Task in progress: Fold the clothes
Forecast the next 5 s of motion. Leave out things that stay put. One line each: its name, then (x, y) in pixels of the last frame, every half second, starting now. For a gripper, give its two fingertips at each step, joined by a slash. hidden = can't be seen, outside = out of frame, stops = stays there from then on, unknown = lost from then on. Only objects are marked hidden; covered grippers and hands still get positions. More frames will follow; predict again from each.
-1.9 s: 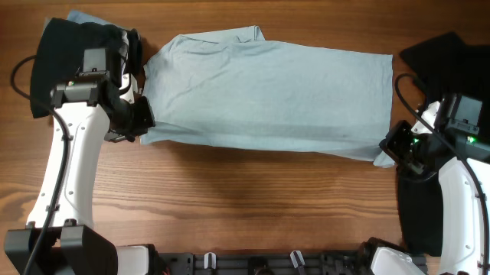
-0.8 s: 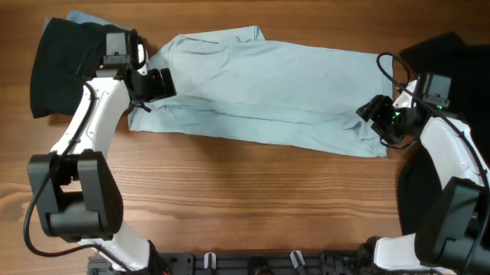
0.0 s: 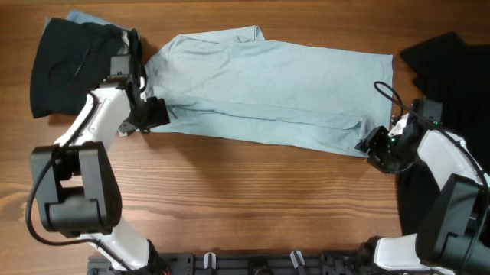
light blue T-shirt: (268, 93) (268, 93) (272, 115) (271, 125) stops
robot's left gripper: (136, 128)/(163, 120) (150, 126)/(153, 126) (153, 153)/(153, 153) (130, 167)/(166, 156) (165, 73)/(181, 70) (204, 53)/(229, 58) (208, 57)/(223, 61) (211, 56)/(211, 56) (206, 62)/(210, 62) (199, 65)/(221, 66) (196, 64)/(222, 65)
robot's right gripper: (357, 148)/(367, 159) (359, 157)/(359, 157) (381, 178)/(382, 179) (380, 167)/(399, 185) (393, 95)/(408, 107) (391, 91)/(405, 103) (388, 96)/(402, 108) (396, 82)/(409, 93) (382, 89)/(393, 98) (378, 84)/(389, 91) (389, 75)/(402, 82)

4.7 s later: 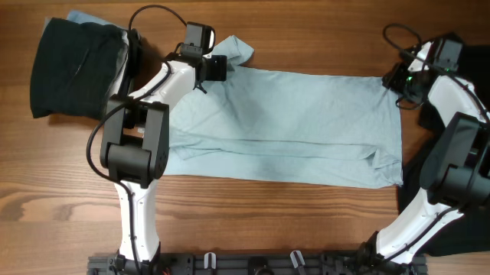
robot's left gripper: (197, 65)/(222, 67) (195, 63)/(223, 65) (197, 52)/(225, 54) (213, 50)/(228, 53) (219, 58)/(222, 58) (212, 53)/(212, 53) (199, 42)/(202, 42) (203, 51)/(226, 55) (209, 54)/(210, 54) (192, 40)/(192, 40) (183, 74)/(183, 74)
robot's right gripper: (385, 78)/(398, 86) (387, 76)/(396, 82) (386, 83)/(386, 84) (395, 76)/(395, 76) (394, 77)/(395, 77) (394, 78)/(394, 78) (397, 80)/(397, 80) (399, 77)/(399, 77) (399, 77)/(399, 77) (401, 79)/(402, 79) (401, 98)/(401, 98)

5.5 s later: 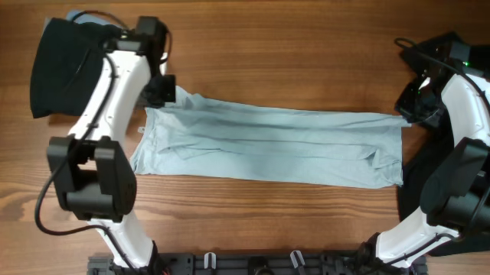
light blue T-shirt: (268, 143) (267, 145) (266, 146) (268, 147) (263, 146) (243, 145) stops
robot's left gripper: (157, 105)/(157, 105) (160, 112)/(160, 112) (152, 118)/(171, 117) (179, 125)/(179, 125) (179, 140)/(179, 140) (155, 140)/(156, 140) (155, 138)/(157, 138) (155, 137)/(157, 137) stops
robot's right gripper: (405, 117)/(406, 117) (405, 125)/(405, 125) (392, 120)/(417, 134) (382, 119)/(408, 137) (384, 123)/(408, 141) (369, 143)/(393, 159) (352, 147)/(370, 162) (352, 149)/(368, 161) (345, 141)/(363, 156) (367, 139)/(390, 157) (358, 144)/(363, 148)

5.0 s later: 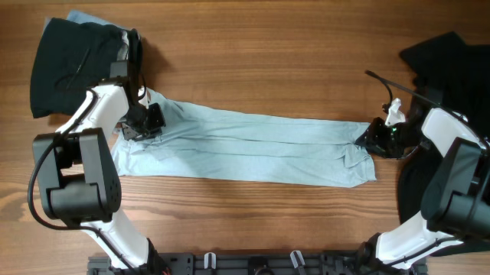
light blue T-shirt: (243, 145) (246, 146) (251, 144) (256, 141) (237, 141) stops
robot's left gripper: (155, 136)/(160, 134) (153, 129)/(166, 124) (143, 107)/(160, 100) (142, 106)/(159, 99) (141, 108)/(160, 101) (141, 108)/(160, 100) (141, 108)/(160, 100) (141, 108)/(160, 100) (141, 108)/(160, 100) (140, 107)/(161, 99) (139, 111)/(162, 102)
robot's right gripper: (357, 144)/(364, 148) (372, 142)/(372, 142) (398, 121)/(398, 122) (346, 114)/(347, 115) (276, 124)/(277, 124) (249, 133)/(274, 138) (285, 113)/(307, 115) (267, 130)/(284, 125) (271, 147)/(271, 147) (246, 150)/(259, 146) (252, 133)/(275, 129)

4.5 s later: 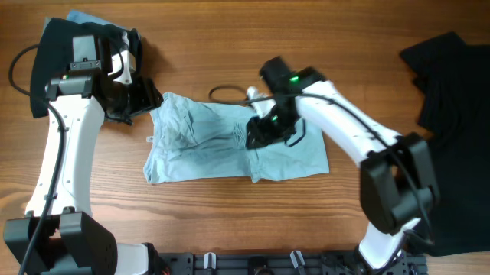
robot's left gripper: (139, 108)/(161, 99) (139, 111)/(162, 102) (139, 111)/(162, 102) (139, 112)/(162, 102) (139, 112)/(163, 102) (139, 112)/(163, 102) (138, 114)/(163, 104) (142, 136)/(174, 124) (156, 144)/(182, 136) (160, 140)/(181, 135) (184, 139)/(186, 139)
robot's right gripper: (249, 146)/(261, 142) (250, 135)/(273, 129) (241, 130)/(260, 123) (239, 138)/(255, 131) (250, 132)/(251, 131) (252, 120)/(253, 120) (243, 120)/(262, 115) (283, 104)/(289, 103) (280, 107)/(286, 106) stops

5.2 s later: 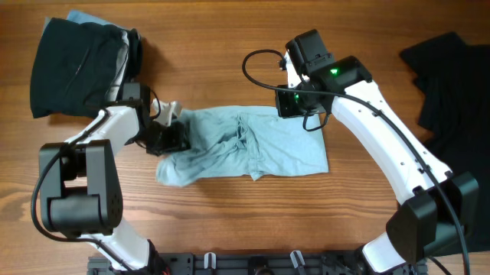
light blue T-shirt: (244, 144) (239, 146) (234, 149) stops
robot's left gripper: (188, 148)/(188, 148) (154, 111)/(154, 111) (230, 130)/(234, 131) (225, 137)/(264, 139) (145, 106)/(147, 105) (123, 107)/(125, 105) (122, 105)/(126, 102) (122, 112)/(136, 104) (155, 122)/(170, 115) (155, 121)/(169, 114) (153, 119)/(171, 111)
robot's right gripper: (280, 108)/(287, 107) (304, 100)/(310, 100) (343, 98)/(348, 99) (333, 99)/(339, 100) (230, 128)/(249, 115) (219, 151)/(233, 139) (245, 146)/(245, 146) (249, 131)/(276, 115) (237, 145)/(252, 136) (260, 157)/(260, 157) (267, 169)/(281, 160)

